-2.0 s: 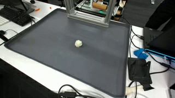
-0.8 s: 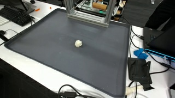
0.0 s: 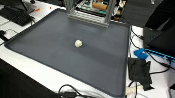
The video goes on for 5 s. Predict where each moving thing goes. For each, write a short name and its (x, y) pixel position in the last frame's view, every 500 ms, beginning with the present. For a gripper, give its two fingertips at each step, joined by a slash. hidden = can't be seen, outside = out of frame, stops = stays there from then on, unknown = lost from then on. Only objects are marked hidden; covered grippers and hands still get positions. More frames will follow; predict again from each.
wooden dough roller: (100, 5) (100, 5) (100, 5) (100, 5) (100, 5) (100, 5) (100, 4) (100, 2) (103, 5) (103, 7) (92, 14)

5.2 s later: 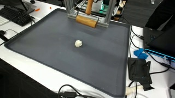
wooden dough roller: (87, 17) (80, 29) (78, 35) (78, 37) (80, 36) (81, 36) (80, 38) (78, 40) (80, 40) (83, 39) (82, 40)
gripper: outside (79, 10)/(86, 13) (77, 19)/(84, 22) (77, 20)/(83, 24) (79, 20)/(85, 23) (80, 21)/(86, 24) (79, 22)/(85, 25) (77, 25)/(83, 28) (79, 24)/(84, 27) (85, 23)/(89, 26) (81, 23)/(85, 27)

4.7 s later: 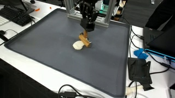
wooden dough roller: (85, 39) (79, 40) (79, 41) (82, 41) (82, 41) (78, 42) (81, 43) (85, 44) (80, 44) (74, 44) (71, 44)
gripper: (84, 23)/(88, 27) (79, 23)/(81, 27) (78, 24)/(79, 28) (82, 24)/(84, 28) (86, 25)/(89, 29) (80, 25)/(81, 29) (77, 25)/(77, 30) (84, 26)/(85, 31) (82, 26)/(83, 31) (75, 27)/(74, 31) (74, 28)/(74, 32)

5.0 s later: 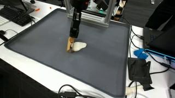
wooden dough roller: (71, 44) (74, 44) (80, 44) (86, 42) (85, 43) (80, 44) (74, 44) (72, 44) (74, 44) (80, 42) (86, 39)
gripper: (74, 28)/(74, 32) (76, 27)/(77, 32) (80, 27)/(82, 32) (88, 26)/(91, 31) (86, 27)/(88, 31) (82, 27)/(83, 32) (75, 27)/(75, 32) (74, 27)/(74, 32) (74, 27)/(76, 31) (78, 25)/(82, 30) (85, 24)/(89, 28)

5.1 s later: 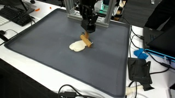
wooden dough roller: (86, 39) (88, 36) (89, 31) (91, 19) (93, 12) (93, 8) (96, 6) (98, 5) stops
gripper: (85, 24)/(89, 28) (86, 21)/(90, 25) (86, 14)/(92, 17) outside/(95, 0) outside outside outside outside outside outside outside

